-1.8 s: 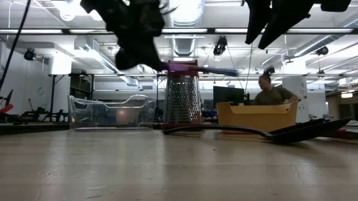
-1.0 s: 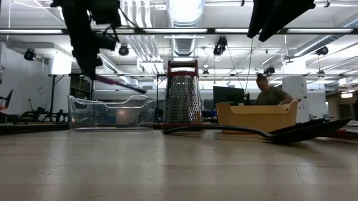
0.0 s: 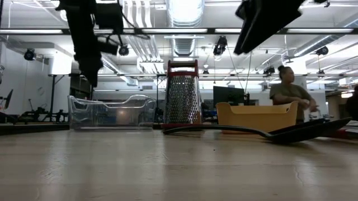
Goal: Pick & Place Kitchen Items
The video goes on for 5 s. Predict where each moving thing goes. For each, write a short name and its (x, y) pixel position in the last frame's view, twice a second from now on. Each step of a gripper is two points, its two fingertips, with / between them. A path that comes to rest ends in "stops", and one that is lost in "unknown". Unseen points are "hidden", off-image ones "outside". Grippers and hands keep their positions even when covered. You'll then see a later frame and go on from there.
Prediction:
black slotted spoon: (263, 132) (262, 132) (262, 132) (229, 128) (182, 71) (167, 64) (152, 57) (137, 49) (31, 75) hidden hidden
black solid serving spoon: (246, 128) (246, 128) (246, 128) (244, 128) (238, 128) stops
robot's left gripper: (92, 81)/(94, 86) (118, 17)/(117, 3) outside (125, 5)/outside (139, 39)/(142, 17) (144, 53)/(147, 34) (132, 26)/(132, 23) (59, 21)/(59, 18) outside outside outside
robot's right gripper: (244, 53)/(238, 54) (232, 105)/(231, 105) (235, 134)/(234, 132) (228, 136)/(227, 135) (201, 84)/(199, 82) (195, 66)/(193, 63) (197, 68)/(193, 63) (196, 59)/(190, 51) (196, 54)/(189, 46) (192, 53)/(187, 47) (185, 56)/(181, 52)

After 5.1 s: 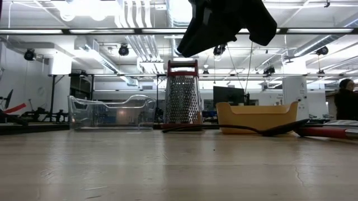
black solid serving spoon: (238, 128) (238, 128) (238, 128) (238, 128) (238, 128) (238, 128) (238, 128) (237, 127) (233, 125) (229, 123) (228, 92)
clear plastic bin: (1, 78) (1, 78) (4, 92) (6, 101) stops
yellow plastic basket: (257, 119) (257, 119) (257, 119) (257, 119) (257, 119) (257, 119) (257, 119) (256, 119) (253, 119) (249, 118) (248, 118)
robot's right gripper: (185, 56)/(181, 52) (182, 54)/(181, 52) (181, 53)/(179, 51) (181, 53)/(179, 50) (181, 53)/(180, 52) (230, 78)/(226, 76) (206, 93)/(204, 89) (199, 115)/(199, 113) (198, 135)/(198, 131) (201, 131)/(200, 130) (195, 93)/(195, 94)

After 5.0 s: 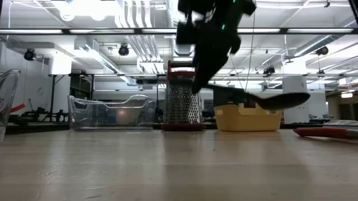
black solid serving spoon: (228, 92) (207, 43) (196, 20) (191, 12) (191, 9) (190, 8) (165, 11) hidden hidden hidden hidden
robot's left gripper: outside outside (116, 0)/outside (125, 2)/outside outside outside outside outside outside outside outside
robot's right gripper: (195, 93)/(195, 94) (187, 45)/(186, 42) (173, 18)/(171, 13) (166, 9)/(164, 4) (163, 9)/(160, 2) (162, 3)/outside outside outside outside outside outside

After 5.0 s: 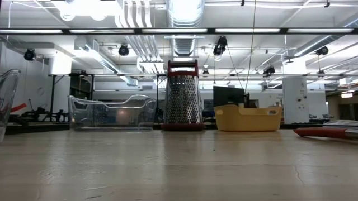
black solid serving spoon: hidden (126, 1) (140, 16) (145, 21) (140, 22) (143, 23) hidden hidden hidden hidden (48, 49)
robot's right gripper: outside outside outside outside outside outside outside (193, 13)/(188, 25) (193, 20)/(189, 31) outside outside

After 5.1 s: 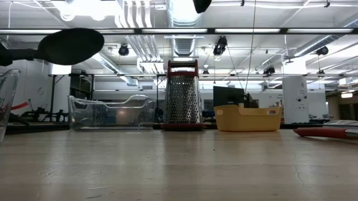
black solid serving spoon: (48, 49) (43, 71) (39, 74) stops
red silicone spoon: (333, 133) (333, 133) (333, 133) (333, 133) (333, 133) (332, 133) (321, 131) (292, 100) (248, 54) (208, 42) (200, 41)
robot's right gripper: outside outside outside/(168, 2) (228, 50)/(225, 56) (323, 101)/(324, 103) outside outside (307, 110)/(304, 111) outside outside outside

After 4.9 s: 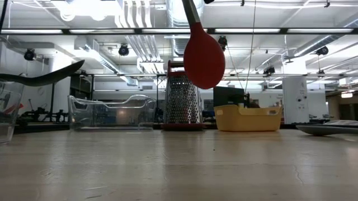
black solid serving spoon: (38, 76) (38, 76) (38, 76) (38, 76) (38, 76) (37, 75) (32, 73) stops
red silicone spoon: (200, 41) (198, 40) (185, 34) hidden hidden (28, 17) (24, 42) (23, 64) stops
clear plastic bin: (10, 108) (10, 108) (10, 108) (10, 108) (10, 108) (8, 107) (2, 86) (1, 81) stops
robot's left gripper: outside outside outside outside outside (31, 9)/(33, 4) (13, 47)/(18, 42) outside/(6, 48) outside outside outside
robot's right gripper: outside outside outside outside/(181, 1) outside/(186, 17) (201, 14)/(191, 29) (201, 16)/(192, 29) (206, 19)/(196, 34) (270, 78)/(260, 86) (331, 121)/(325, 116) outside/(354, 120)

